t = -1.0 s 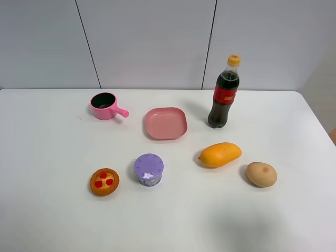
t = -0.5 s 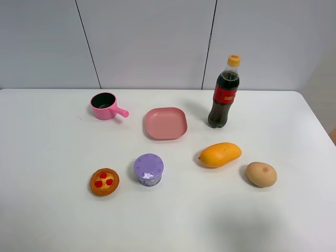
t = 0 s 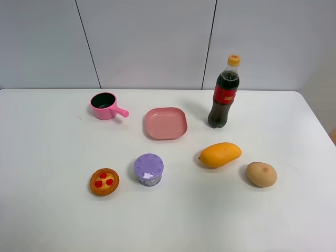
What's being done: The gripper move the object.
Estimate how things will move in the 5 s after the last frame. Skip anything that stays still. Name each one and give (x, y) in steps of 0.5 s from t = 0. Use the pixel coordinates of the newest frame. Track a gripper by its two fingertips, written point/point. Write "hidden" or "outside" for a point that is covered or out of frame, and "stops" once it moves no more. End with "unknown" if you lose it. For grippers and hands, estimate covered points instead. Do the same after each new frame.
orange mango: (220, 155) (220, 155) (220, 155) (220, 155) (220, 155) (220, 155) (221, 152) (221, 148) (203, 117) (142, 100) (112, 116)
black robot gripper: outside (299, 110)/(292, 102) (258, 132)/(252, 126) (242, 147)/(237, 141) (231, 157)/(227, 148) (225, 162)/(223, 148) (222, 163)/(222, 147) (218, 162)/(223, 144) (196, 134)/(204, 117) (131, 114)/(144, 100) (94, 131)/(112, 117)

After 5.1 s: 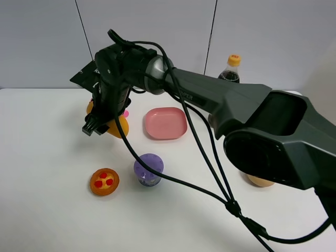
orange mango: (108, 119) (104, 129) (107, 139) (102, 138) stops
black robot gripper: (88, 134)/(107, 121) (86, 144)/(106, 129) (90, 154)/(108, 139) (82, 137)/(93, 122) (70, 79)/(55, 64) outside outside outside outside outside outside

